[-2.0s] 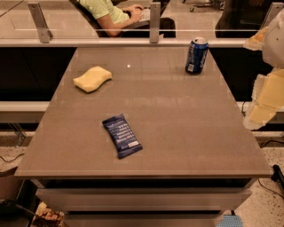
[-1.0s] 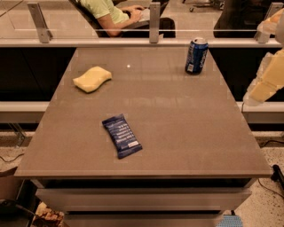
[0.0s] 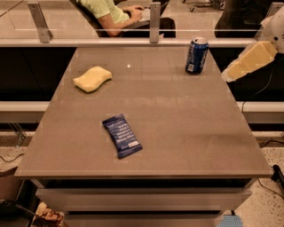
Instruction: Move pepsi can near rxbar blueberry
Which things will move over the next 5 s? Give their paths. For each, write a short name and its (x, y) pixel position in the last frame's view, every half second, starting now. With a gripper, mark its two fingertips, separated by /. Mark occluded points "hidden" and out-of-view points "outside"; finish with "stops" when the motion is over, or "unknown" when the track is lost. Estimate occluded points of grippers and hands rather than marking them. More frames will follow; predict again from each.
robot gripper with yellow fingers: (224, 77)/(262, 23) (211, 68)/(254, 27) (210, 66)/(253, 27) (208, 61)/(250, 30) (205, 58)/(245, 33) (197, 57)/(235, 34) (189, 58)/(225, 35) (186, 59)/(220, 36) (185, 59)/(218, 38) (185, 56)/(207, 41) (187, 53)/(197, 43)

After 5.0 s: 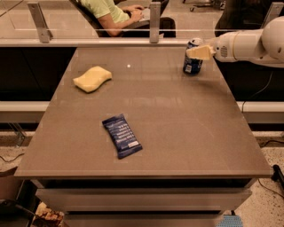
blue pepsi can: (194, 56) (193, 56) (193, 57) (193, 57) (193, 58) (186, 64) (175, 73) (160, 86) (147, 98) (146, 100) (146, 100)
robot gripper with yellow fingers: (187, 53)/(197, 43) (187, 53)/(195, 43) (186, 53)/(194, 44) (186, 54)/(195, 44) (186, 55)/(195, 44) (178, 62)/(188, 49) (166, 71)/(177, 57) (150, 86)/(161, 69) (136, 98)/(150, 80) (134, 102)/(150, 83) (134, 102)/(150, 83)

